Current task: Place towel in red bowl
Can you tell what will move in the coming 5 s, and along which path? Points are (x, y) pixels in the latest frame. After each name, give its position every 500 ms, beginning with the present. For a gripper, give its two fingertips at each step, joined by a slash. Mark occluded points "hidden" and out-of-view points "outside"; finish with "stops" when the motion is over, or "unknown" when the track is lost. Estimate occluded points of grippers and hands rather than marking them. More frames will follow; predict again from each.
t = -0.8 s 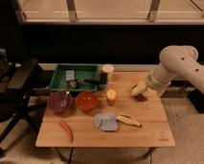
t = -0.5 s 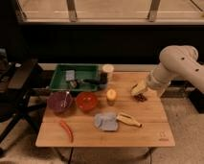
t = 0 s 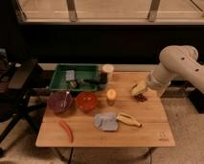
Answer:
robot's right gripper: (135, 93)/(158, 95) (135, 93)/(158, 95) (135, 93)/(158, 95) (135, 93)/(158, 95) (134, 95)/(156, 96) (113, 103)/(134, 100) (101, 113)/(121, 106) (100, 116)/(119, 110) (100, 114)/(120, 110) (102, 113)/(122, 114) (104, 116)/(124, 122)

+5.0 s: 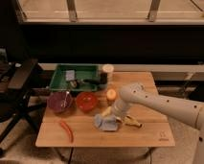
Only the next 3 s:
blue-grey towel: (106, 122) (106, 122) (104, 121) (106, 116) (108, 105) (102, 90) (92, 86)
robot's right gripper: (104, 116)/(124, 122) (101, 119)/(120, 125) (104, 123)/(112, 125) (109, 122)/(110, 122) (113, 108)/(115, 109) (107, 90)/(108, 90) (89, 90)/(97, 91)

